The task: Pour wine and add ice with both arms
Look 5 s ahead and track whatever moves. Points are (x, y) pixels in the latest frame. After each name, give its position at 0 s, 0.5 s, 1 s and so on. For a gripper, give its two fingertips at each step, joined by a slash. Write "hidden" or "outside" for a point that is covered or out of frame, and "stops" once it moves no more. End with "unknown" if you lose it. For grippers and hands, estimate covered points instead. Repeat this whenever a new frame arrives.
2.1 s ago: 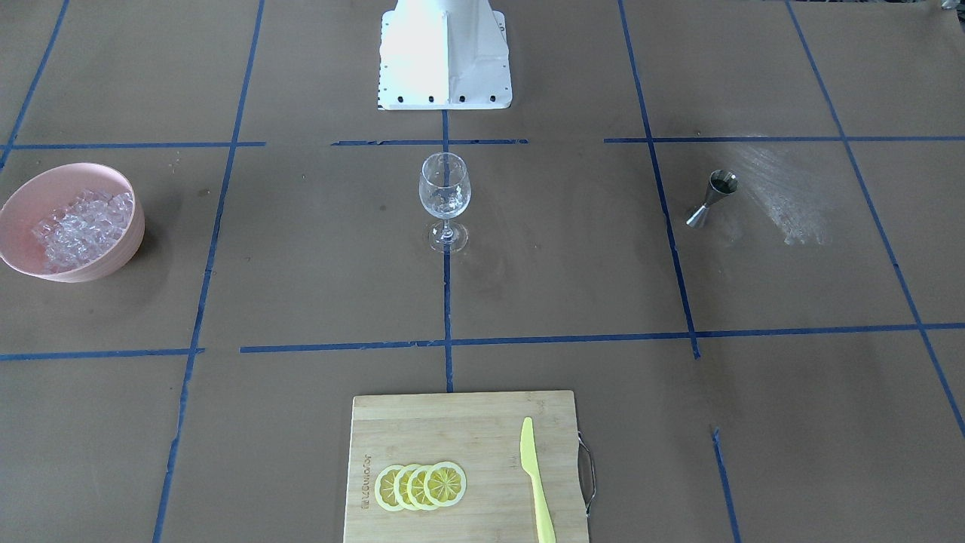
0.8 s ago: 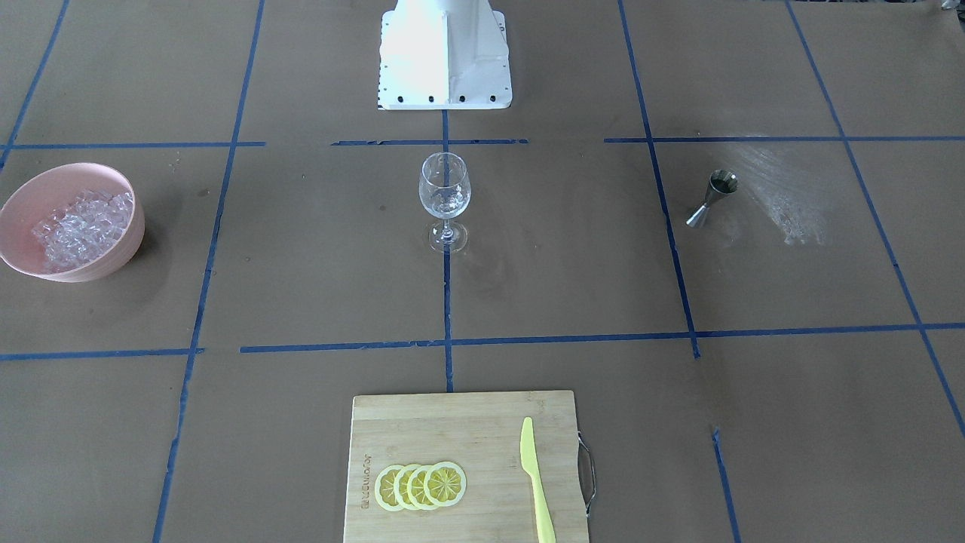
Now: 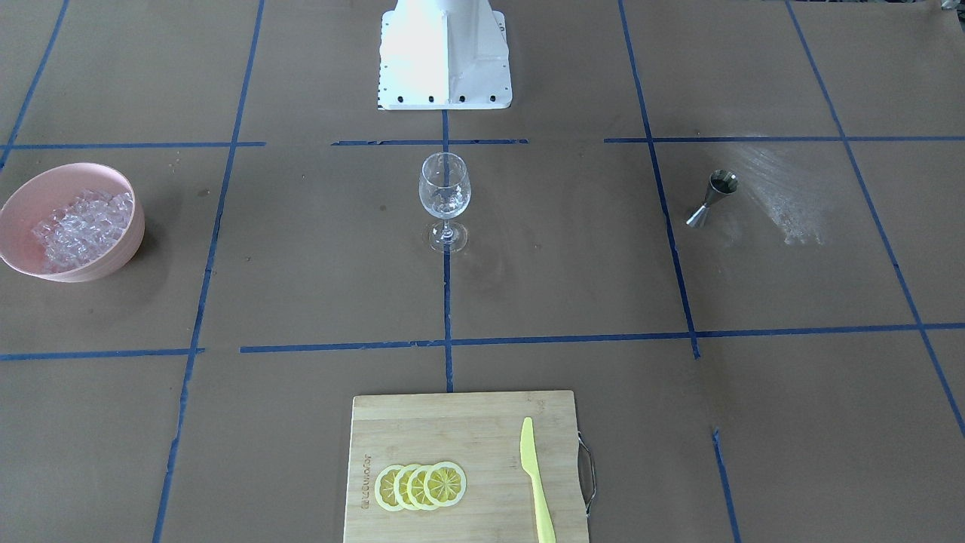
robot's left gripper: outside outside/(914, 207) (888, 243)/(836, 212) (847, 208)/(798, 186) (834, 196)/(786, 180) (804, 190)/(758, 177) (766, 181)/(720, 168) (736, 185)/(689, 174) (737, 191)/(688, 183) (730, 195)/(682, 189) (737, 202)/(689, 197)

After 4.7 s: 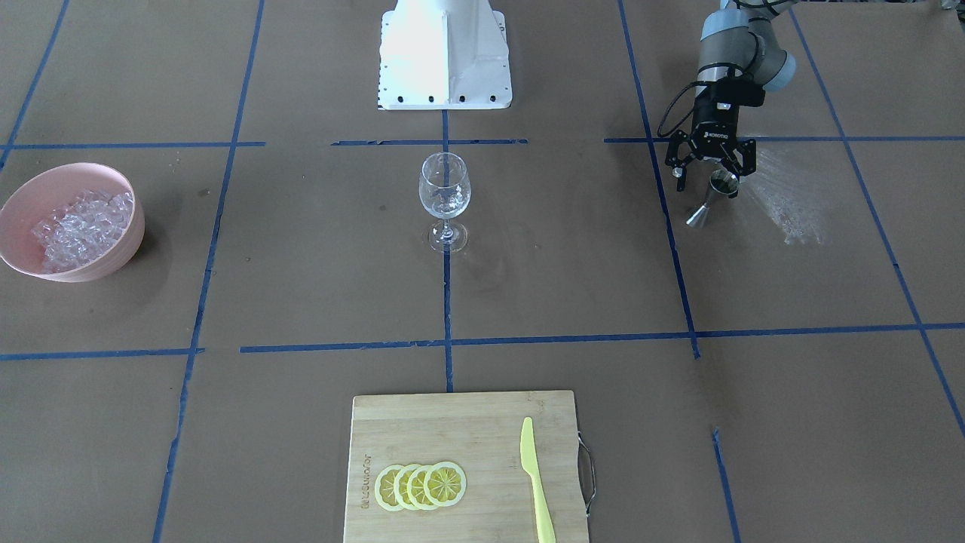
steel jigger: (712, 198) (713, 198) (714, 199) (715, 199) (708, 197) (701, 196) (683, 192) (632, 182) (581, 171) (531, 163) (492, 165)
robot's left gripper: (730, 197)/(682, 191) (740, 206)/(692, 202) (733, 213)/(689, 208) (720, 217)/(699, 215) (718, 218)/(706, 216) (708, 217)/(696, 216) (670, 207)/(656, 205) (613, 197)/(599, 194) (558, 187)/(545, 184) (522, 185)/(509, 183) (496, 183)/(485, 180)

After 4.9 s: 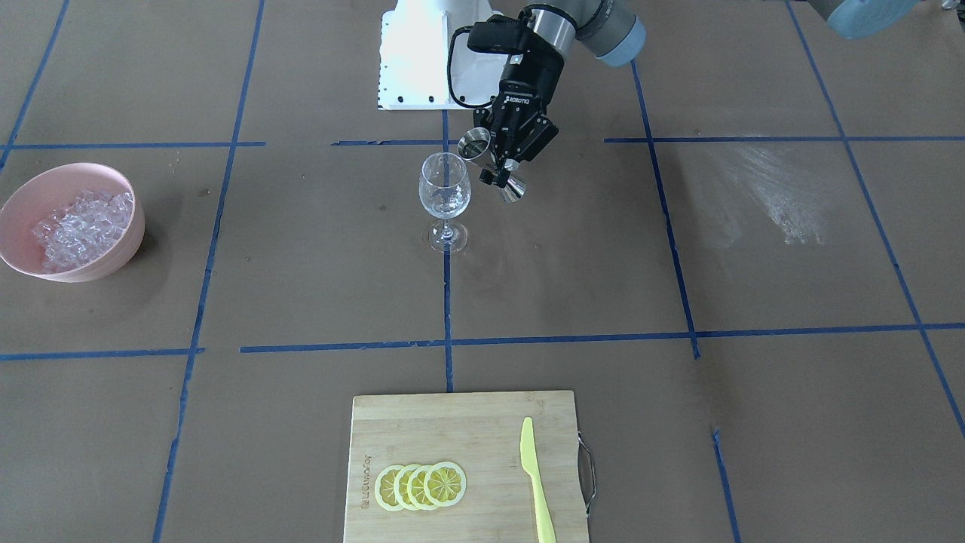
steel jigger: (492, 164) (491, 166) (491, 167) (490, 169) (490, 169) (489, 169) (488, 169) (488, 170) (496, 175) (545, 186) (621, 188)
robot's left gripper: (497, 183)/(486, 180) (491, 180)/(483, 176) (495, 185)/(490, 181) (494, 185)/(490, 181) (493, 186)/(492, 183) (493, 187)/(495, 184) (490, 186)/(494, 183) (490, 185)/(494, 182) (497, 191)/(497, 188) (550, 205)/(543, 201) (624, 205)/(613, 201)

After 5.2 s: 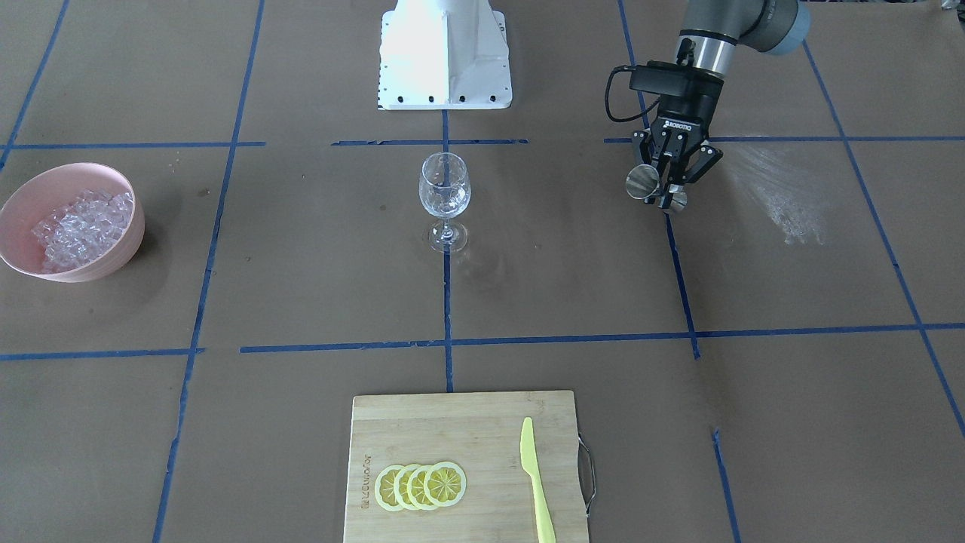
steel jigger: (656, 189) (713, 195) (770, 201) (764, 198) (743, 192) (722, 187) (716, 187) (713, 189) stops
robot's left gripper: (658, 207)/(647, 203) (745, 218)/(731, 216) (779, 221)/(765, 219) (753, 210)/(741, 208) (732, 202)/(721, 199) (722, 203)/(711, 201) (724, 204)/(713, 203) (713, 205)/(701, 204) stops

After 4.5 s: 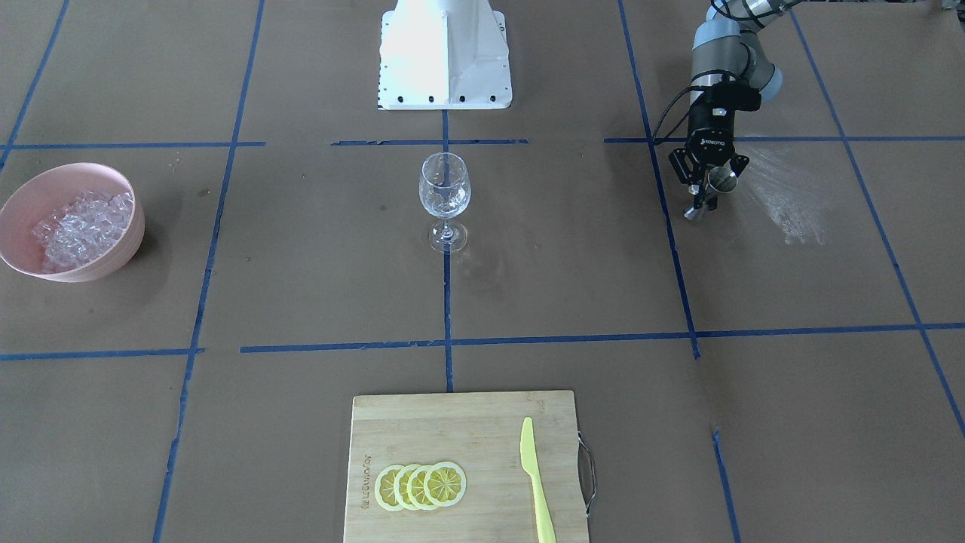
clear ice cube: (86, 228) (86, 228) (86, 228) (86, 228) (86, 228) (86, 228) (86, 228) (86, 228) (86, 228) (93, 227) (125, 221)
robot's left gripper: (710, 209)/(699, 208) (710, 209)/(697, 208) (711, 211)/(695, 209) (720, 206)/(671, 198) (727, 196)/(678, 185) (760, 182)/(712, 167) (809, 185)/(761, 167) (865, 207)/(815, 184) (885, 230)/(833, 206) stops
robot's right gripper: outside outside outside outside outside outside outside (47, 192)/outside (79, 212)/(23, 206) (86, 223)/(39, 217) (76, 219)/(60, 217)

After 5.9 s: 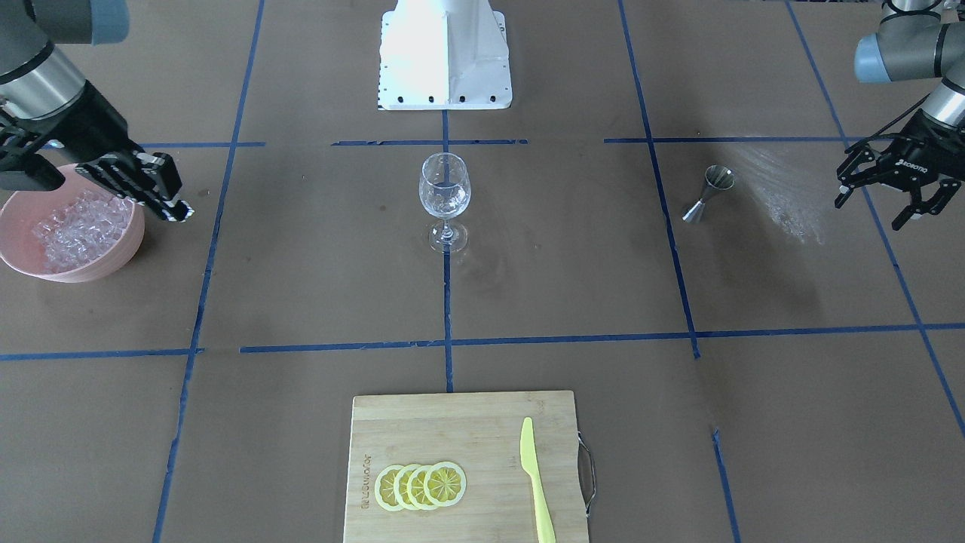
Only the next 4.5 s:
clear ice cube: (184, 211) (291, 190) (398, 169) (428, 158) (436, 173) (443, 198) stops
robot's left gripper: (892, 227)/(839, 206) (891, 227)/(838, 207) (891, 227)/(838, 207) (891, 226)/(838, 206) (891, 225)/(838, 205) (889, 224)/(837, 204) (876, 220)/(828, 198) (929, 254)/(871, 234) outside/(954, 258) outside/(943, 231)
robot's right gripper: (175, 210)/(160, 209) (346, 184)/(331, 183) (422, 166)/(407, 165) (439, 154)/(424, 153) (452, 153)/(422, 152) (388, 153)/(337, 147) (232, 170)/(175, 163) (27, 214)/outside outside outside

